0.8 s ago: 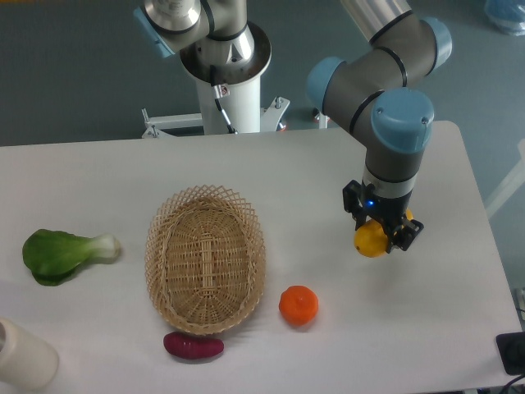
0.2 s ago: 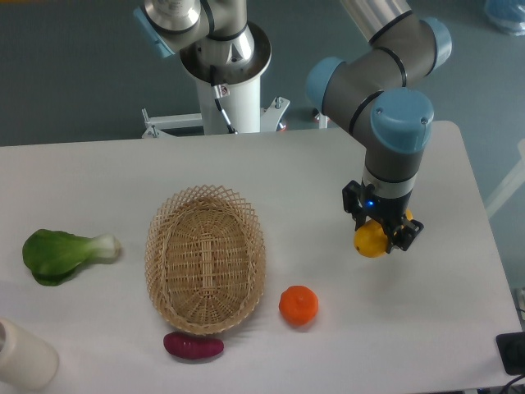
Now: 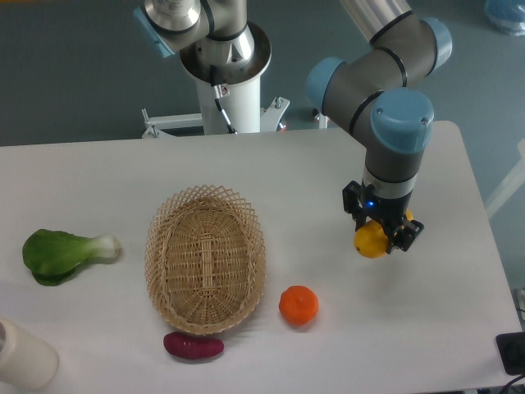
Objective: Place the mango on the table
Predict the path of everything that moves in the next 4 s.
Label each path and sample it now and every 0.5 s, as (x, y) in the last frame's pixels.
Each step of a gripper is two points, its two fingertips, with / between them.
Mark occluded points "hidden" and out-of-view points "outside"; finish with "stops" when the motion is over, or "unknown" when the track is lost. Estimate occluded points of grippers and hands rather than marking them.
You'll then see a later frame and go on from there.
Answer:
yellow mango: (381, 234) (378, 232) (371, 216) (358, 204) (342, 198) (330, 202) (326, 205) stops
gripper: (384, 245)/(367, 233) (382, 244)/(365, 232) (373, 232)/(356, 221) (359, 210)/(345, 198) (349, 208)/(332, 194) (336, 212)/(309, 184) (357, 222)/(327, 194) (393, 242)/(358, 214) (398, 252)/(361, 222)

